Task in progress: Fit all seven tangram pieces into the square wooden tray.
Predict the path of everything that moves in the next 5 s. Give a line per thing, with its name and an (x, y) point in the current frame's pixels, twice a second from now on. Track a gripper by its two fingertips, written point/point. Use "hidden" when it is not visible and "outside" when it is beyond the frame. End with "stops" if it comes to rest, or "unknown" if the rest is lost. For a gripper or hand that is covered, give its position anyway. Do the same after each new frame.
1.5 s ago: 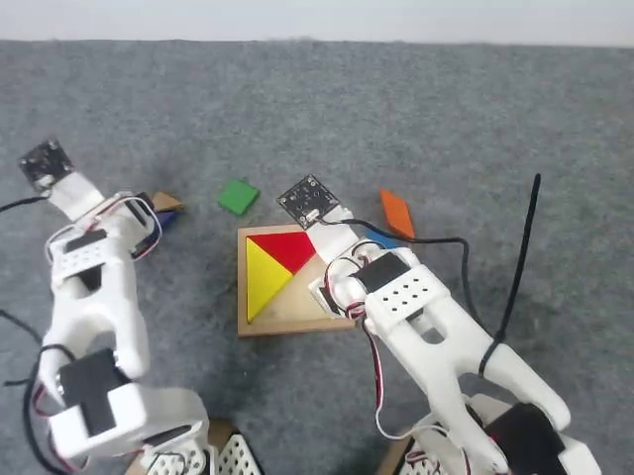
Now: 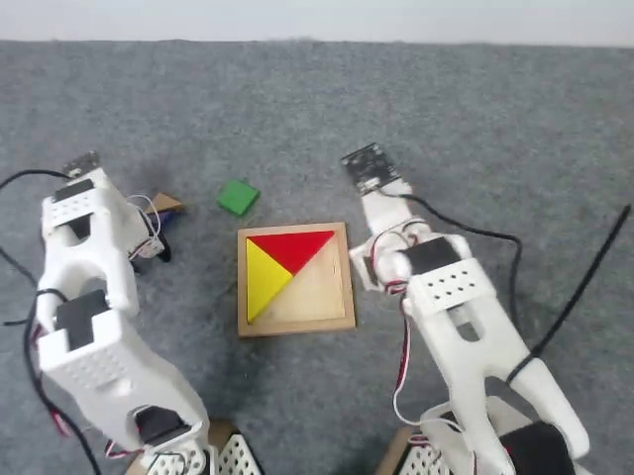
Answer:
left gripper: (137, 267)/(166, 258) (136, 273)/(163, 260) (134, 278)/(159, 262) (134, 282)/(157, 264) (134, 283)/(158, 266) (128, 269)/(151, 251) (117, 245)/(138, 225) (111, 237)/(131, 222) (108, 224)/(128, 210) (104, 210)/(126, 198) (107, 219)/(131, 209)
right gripper: (388, 267)/(405, 257) (386, 262)/(403, 252) (383, 257)/(401, 246) (380, 254)/(398, 243) stops

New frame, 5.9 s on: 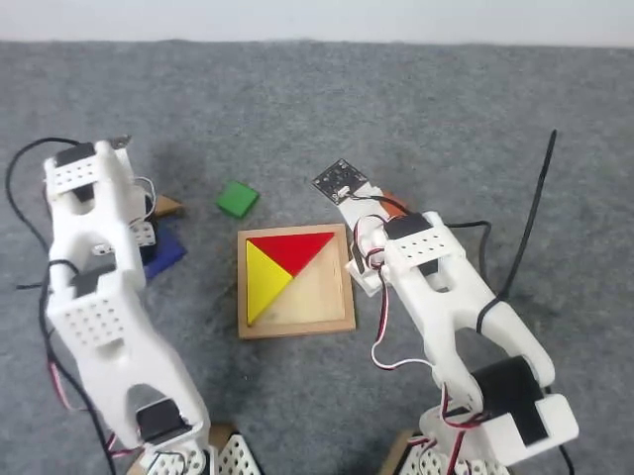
dark blue triangle: (163, 252) (164, 253) (165, 254) (169, 267) (174, 296) (174, 302) (170, 298) (170, 302) (173, 312) stops
left gripper: (121, 260)/(149, 257) (136, 257)/(166, 252) (151, 253)/(184, 246) (156, 264)/(188, 260) (162, 286)/(192, 280) (162, 300)/(192, 286) (150, 304)/(181, 294) (139, 304)/(171, 295) (130, 309)/(159, 296) (126, 318)/(153, 304) (133, 315)/(163, 304)

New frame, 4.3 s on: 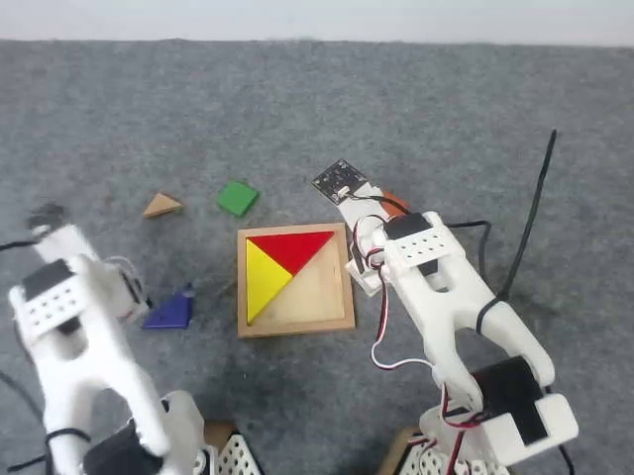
dark blue triangle: (173, 312) (173, 311) (174, 312) (177, 314) (178, 314) (177, 304) (176, 276) (178, 268) stops
left gripper: (123, 320)/(149, 304) (130, 317)/(159, 304) (139, 319)/(169, 308) (149, 329)/(179, 318) (161, 347)/(188, 345) (160, 340)/(183, 337) (140, 307)/(162, 298) (138, 282)/(162, 267) (140, 279)/(166, 264) (147, 266)/(176, 246) (176, 261)/(208, 237)

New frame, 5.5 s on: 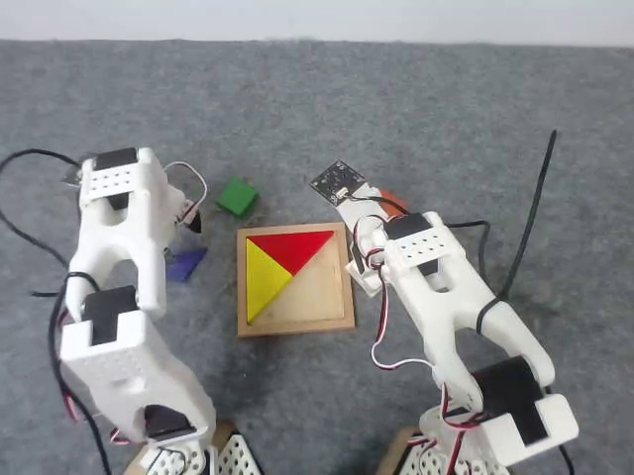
dark blue triangle: (178, 264) (178, 264) (178, 264) (180, 277) (179, 286) stops
left gripper: (169, 258)/(198, 231) (176, 255)/(205, 227) (179, 256)/(206, 231) (175, 276)/(204, 265) (173, 292)/(201, 289) (157, 304)/(191, 293) (139, 318)/(178, 287) (142, 313)/(182, 276) (152, 310)/(187, 280) (156, 301)/(186, 276) (157, 299)/(186, 276)

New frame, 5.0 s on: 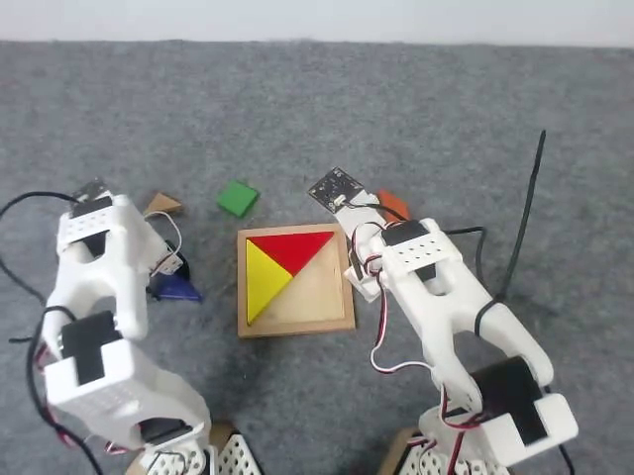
dark blue triangle: (175, 284) (175, 285) (185, 283) (213, 274) (206, 274) (202, 277) (204, 280) (207, 283) (208, 285) (208, 285) (200, 317)
left gripper: (157, 299)/(186, 276) (156, 299)/(185, 277) (165, 294)/(193, 272) (191, 280)/(218, 258) (184, 275)/(210, 256) (181, 274)/(209, 258) (187, 278)/(214, 265) (192, 282)/(219, 272) (194, 286)/(225, 276) (190, 289)/(234, 274) (200, 283)/(223, 277)

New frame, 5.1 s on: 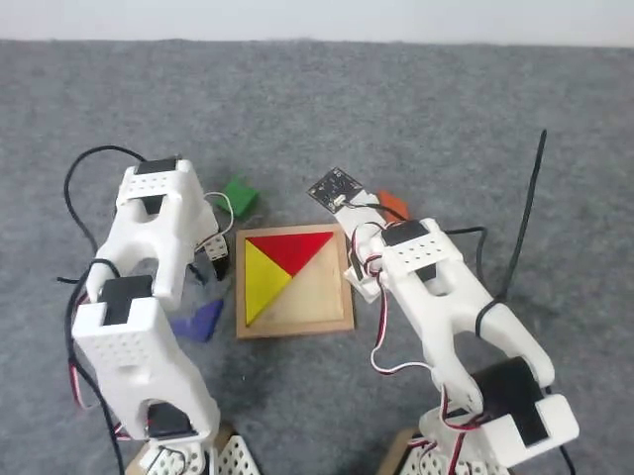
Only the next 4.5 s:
dark blue triangle: (198, 324) (198, 324) (196, 321) (194, 318) (191, 316) (165, 299) (163, 300) (168, 302) (169, 307) (167, 310)
left gripper: (202, 282)/(221, 278) (194, 295)/(221, 292) (187, 301)/(216, 302) (180, 307)/(212, 312) (172, 313)/(207, 323) (127, 280)/(162, 281) (134, 299)/(171, 281) (150, 312)/(186, 290) (149, 303)/(180, 291) (147, 302)/(175, 296)

